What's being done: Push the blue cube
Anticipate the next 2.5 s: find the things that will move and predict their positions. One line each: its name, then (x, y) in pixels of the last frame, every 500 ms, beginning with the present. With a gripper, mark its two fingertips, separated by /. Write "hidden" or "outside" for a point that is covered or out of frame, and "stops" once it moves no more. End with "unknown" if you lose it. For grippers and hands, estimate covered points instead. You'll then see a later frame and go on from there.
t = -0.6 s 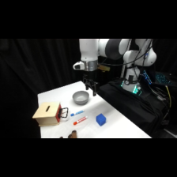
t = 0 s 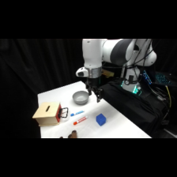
black robot gripper: (90, 95)/(98, 102) (93, 104)/(98, 108) (99, 112)/(100, 113) (102, 117)/(103, 118) (102, 115)/(103, 116) (101, 111)/(102, 112)

